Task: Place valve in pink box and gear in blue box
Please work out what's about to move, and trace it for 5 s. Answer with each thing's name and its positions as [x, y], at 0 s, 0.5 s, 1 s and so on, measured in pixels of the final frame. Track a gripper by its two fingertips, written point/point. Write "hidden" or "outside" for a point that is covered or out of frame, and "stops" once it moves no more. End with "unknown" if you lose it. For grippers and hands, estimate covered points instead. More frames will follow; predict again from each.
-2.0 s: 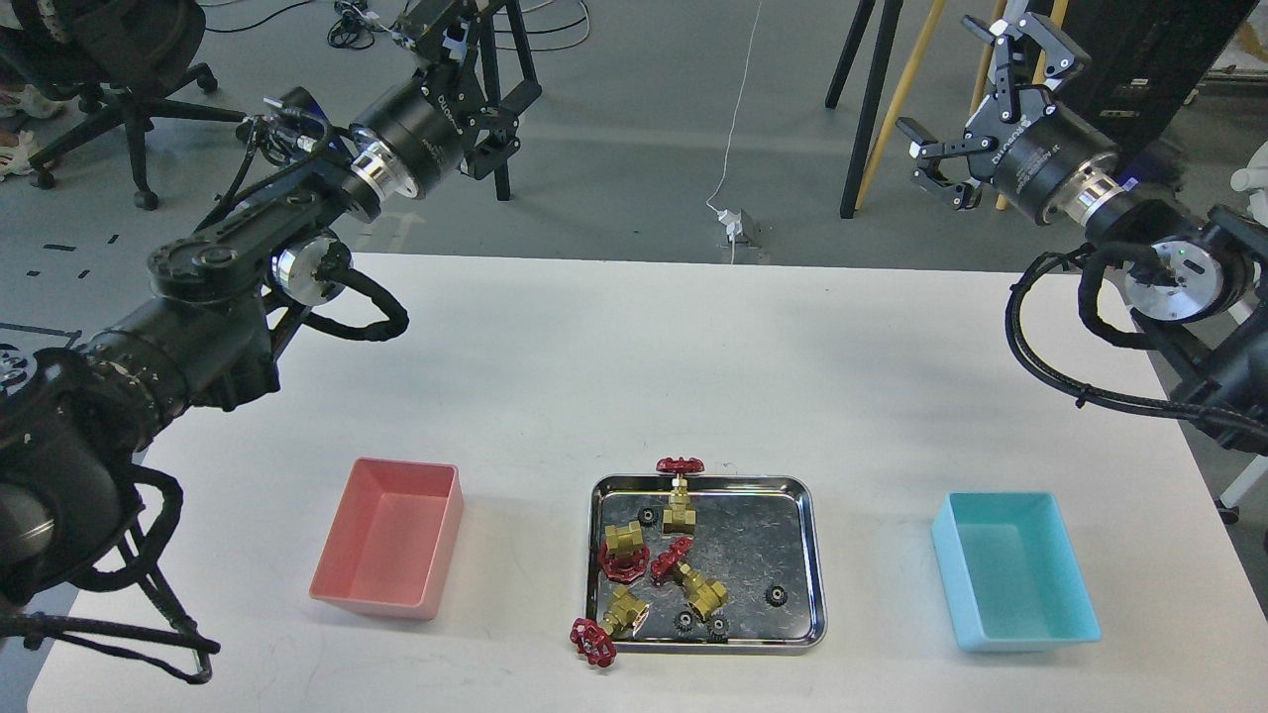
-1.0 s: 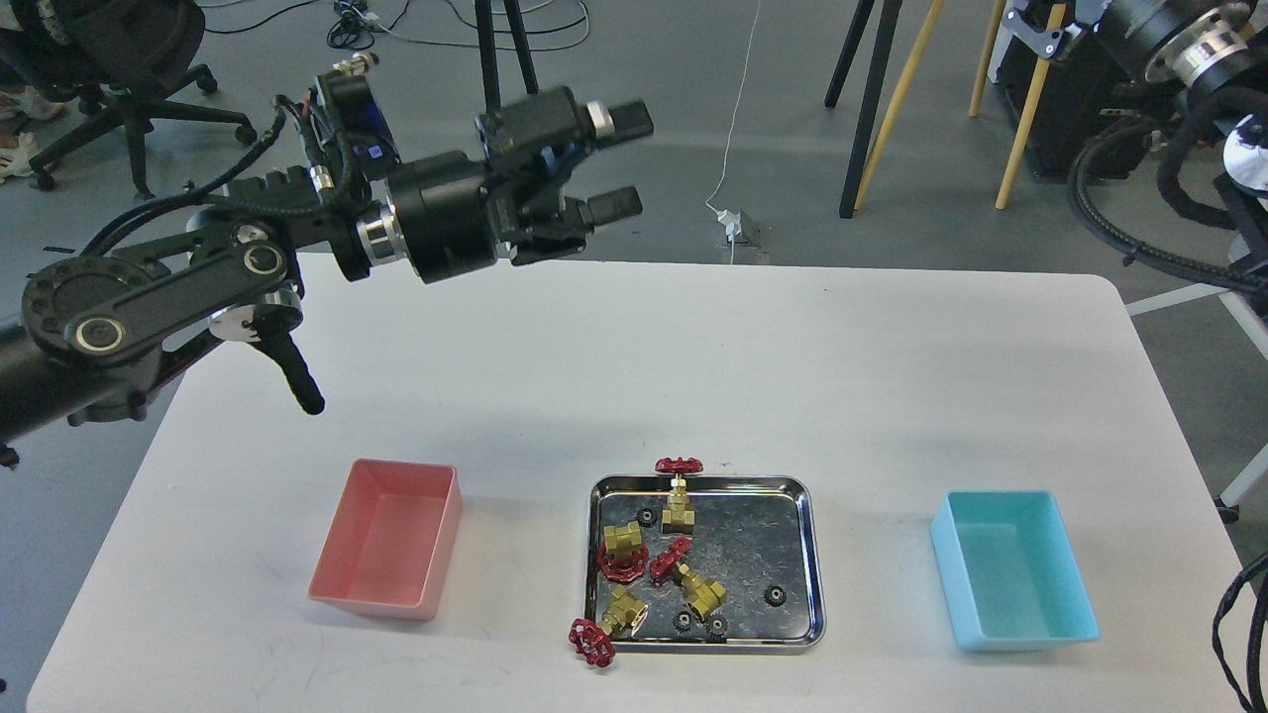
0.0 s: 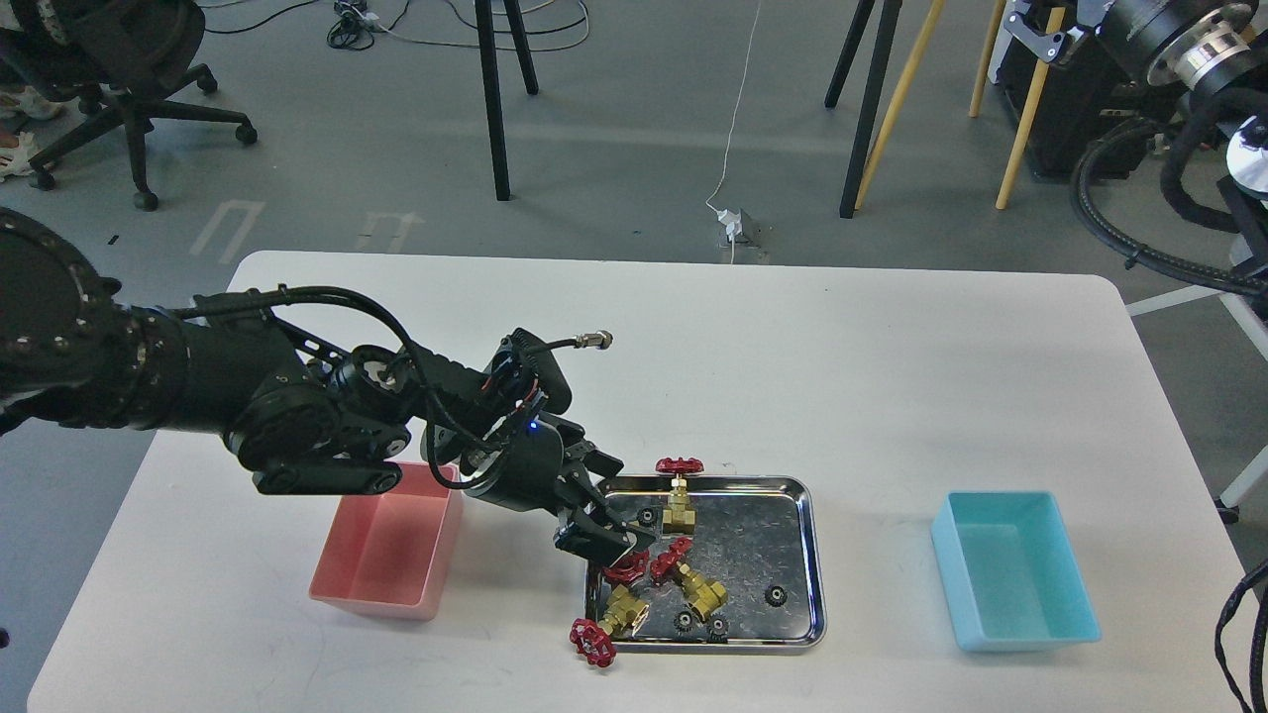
brass valve with red handwheel: [624, 553] [624, 553] [624, 553] [628, 553] [624, 532] [576, 472] [435, 465] [395, 507] [385, 521] [396, 526] [406, 530]
robot's left gripper: [636, 540]/[605, 475] [627, 562]/[600, 503] [630, 558]/[609, 513] [624, 553]/[612, 529] [621, 531]/[618, 525] [562, 452]/[559, 446] [416, 455]/[412, 449] [377, 502]/[373, 497] [367, 518]/[363, 513] [397, 521]/[393, 516] [396, 528]/[382, 508]

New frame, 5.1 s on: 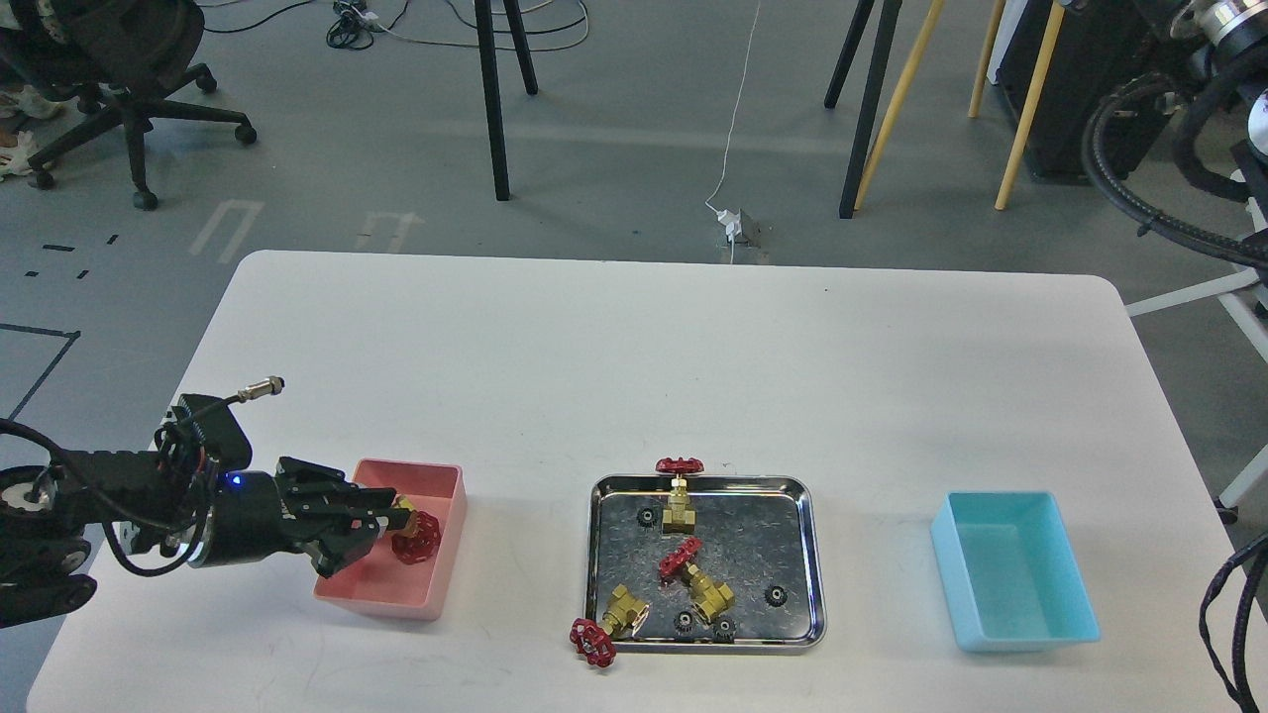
small black gear: [775, 594] [775, 594] [775, 594] [775, 594] hidden hidden hidden hidden hidden [763, 606] [914, 461]
robot's left gripper: [397, 531]/[373, 499] [383, 456]/[344, 421] [602, 141]/[596, 205] [724, 133]/[729, 213] stops
robot's right gripper: outside outside/[949, 2] [780, 277]/[848, 284] [777, 521]/[820, 488] [734, 597]/[759, 564] [746, 582]/[765, 557] [746, 600]/[767, 571] [756, 599]/[778, 571] [757, 598]/[771, 580] [763, 581]/[772, 570] [885, 374]/[898, 367]

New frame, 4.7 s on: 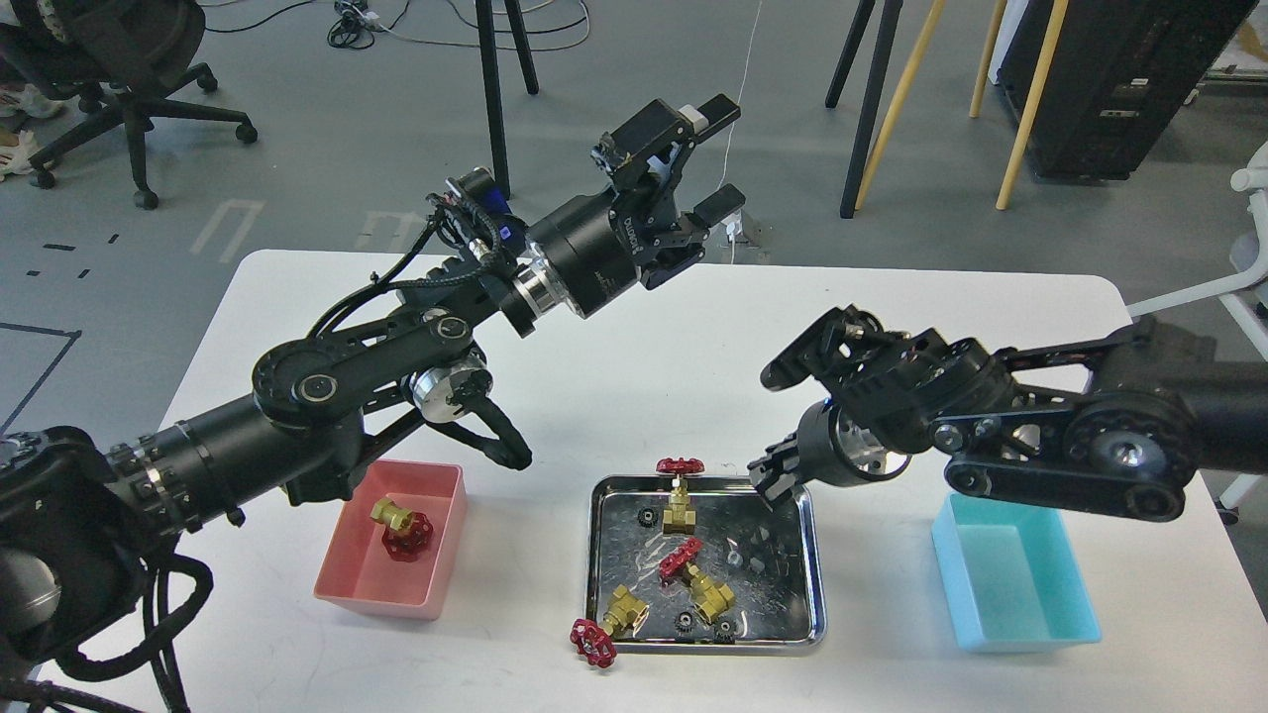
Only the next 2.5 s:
small black gear: [765, 481] [1057, 442] [1064, 534] [1035, 560] [1022, 570] [1022, 570]
robot's left gripper: [724, 134]/[728, 214] [725, 137]/[728, 216] [726, 135]/[729, 215] [724, 133]/[727, 212] outside/[623, 91] outside/[430, 79]
robot's right gripper: [754, 454]/[764, 445] [1048, 430]/[1063, 426] [1039, 526]/[1083, 516] [973, 459]/[1055, 458] outside/[1135, 29] [1091, 41]/[1009, 131]

